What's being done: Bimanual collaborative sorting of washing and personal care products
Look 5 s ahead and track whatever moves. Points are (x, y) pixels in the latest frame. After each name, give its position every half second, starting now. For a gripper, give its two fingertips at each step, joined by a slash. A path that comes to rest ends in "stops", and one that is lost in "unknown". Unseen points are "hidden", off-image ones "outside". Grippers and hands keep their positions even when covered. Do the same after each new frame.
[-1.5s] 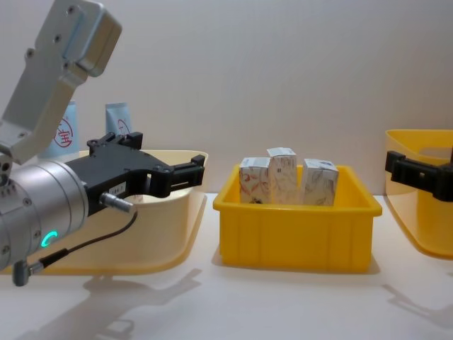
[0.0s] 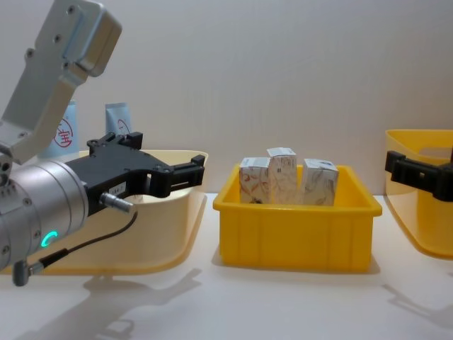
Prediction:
left gripper: (200, 170)/(137, 142) (200, 170)/(137, 142) (200, 170)/(137, 142) (200, 170)/(137, 142) (200, 170)/(137, 142) (200, 170)/(137, 142) (200, 170)/(137, 142) (187, 171)/(125, 145) (173, 175)/(109, 154) (162, 165)/(96, 151) (155, 148)/(88, 141)

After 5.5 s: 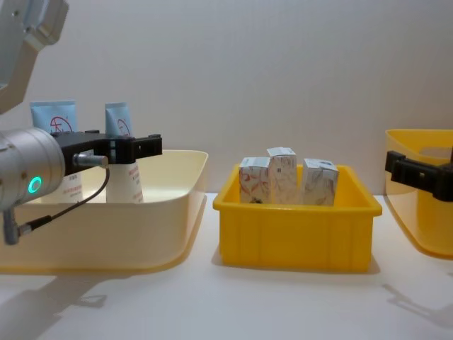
light blue and white cleanser tube: (122, 173) (122, 173) (128, 172) (136, 171) (137, 171) (134, 141) (129, 95) (153, 74) (207, 70) (257, 73) (274, 75)
left gripper: (157, 145)/(93, 140) (170, 150)/(105, 147) (166, 153)/(120, 150) (156, 154)/(137, 152) (156, 154)/(137, 152) (152, 123)/(133, 122) (146, 74)/(126, 75) (170, 51)/(150, 53) (223, 43)/(203, 47) (275, 42)/(254, 46) (293, 43)/(272, 47)
right gripper: (390, 162)/(452, 155) (390, 162)/(452, 155) (390, 162)/(452, 155) (390, 162)/(452, 155) (390, 162)/(452, 155) (390, 162)/(452, 155) (390, 162)/(452, 155) (390, 162)/(452, 155) (390, 162)/(452, 155) (389, 162)/(452, 154) (379, 154)/(443, 146)

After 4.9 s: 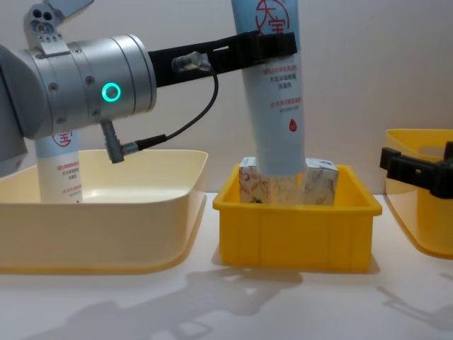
light blue and white cleanser tube: (273, 75) (279, 76) (280, 76) (281, 76) (281, 76) (281, 76) (280, 77) (281, 79) (289, 76) (321, 66) (399, 38)
left gripper: (292, 43)/(271, 47) (298, 43)/(277, 47) (300, 43)/(279, 47) (300, 43)/(280, 47) (300, 43)/(280, 47) (300, 43)/(280, 47) (301, 43)/(279, 47) (305, 42)/(277, 48) (316, 39)/(270, 50) (322, 37)/(266, 52) (322, 37)/(266, 52)
right gripper: (385, 159)/(449, 151) (355, 135)/(415, 127) (313, 106)/(373, 100) (284, 100)/(344, 94) (267, 111)/(326, 106) (254, 123)/(308, 119) (244, 134)/(293, 129) (246, 135)/(293, 131) (255, 133)/(302, 128) (286, 122)/(333, 118) (365, 92)/(408, 90)

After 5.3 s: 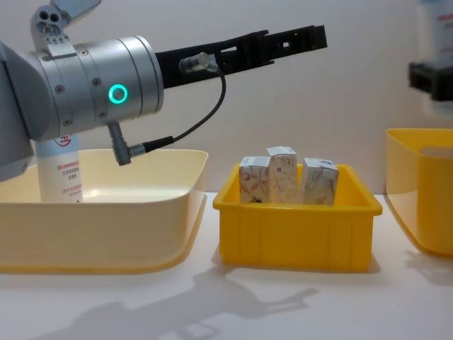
light blue and white cleanser tube: (446, 21) (449, 42) (452, 63) hidden hidden hidden hidden hidden hidden hidden hidden
left gripper: (322, 37)/(266, 52) (322, 37)/(266, 52) (322, 37)/(266, 52) (322, 37)/(266, 52) (322, 37)/(266, 52) (322, 37)/(266, 52) (322, 37)/(266, 52) (322, 37)/(266, 52) (311, 54)/(254, 66) (297, 76)/(239, 83) (251, 133)/(190, 121)
right gripper: (413, 74)/(452, 74) outside outside outside (449, 140)/(452, 136) (445, 142)/(452, 138) (442, 136)/(452, 133) (432, 97)/(452, 96) (421, 83)/(452, 82) (409, 76)/(452, 76) (395, 137)/(452, 132)

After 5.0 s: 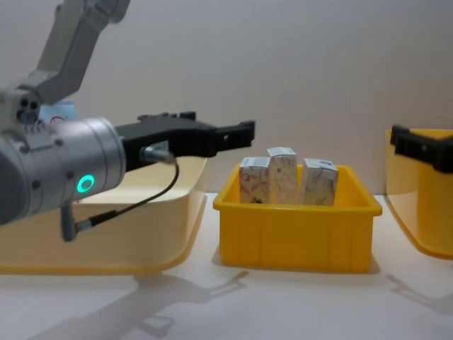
left gripper: (251, 133)/(190, 121) (230, 149)/(168, 130) (209, 164)/(146, 139) (201, 170)/(137, 142) stops
right gripper: (395, 137)/(452, 132) (392, 147)/(452, 141) (389, 158)/(452, 151) (372, 164)/(434, 156) (344, 168)/(403, 159) (321, 171)/(379, 162) (301, 173)/(359, 166) (296, 175)/(351, 169) (293, 177)/(348, 172) (300, 177)/(336, 174) (305, 169)/(333, 167)

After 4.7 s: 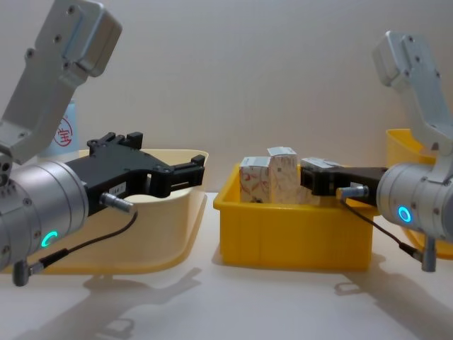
white patterned carton: (319, 202) (321, 188) (347, 134) (374, 90) (402, 86) (430, 82) (452, 83) (452, 110) hidden hidden hidden
right gripper: (304, 176)/(331, 174) (306, 164)/(334, 163) (334, 110)/(363, 110) (356, 66)/(386, 67) outside outside outside outside (446, 89)/(452, 89) (441, 92)/(452, 92) (436, 81)/(452, 81)

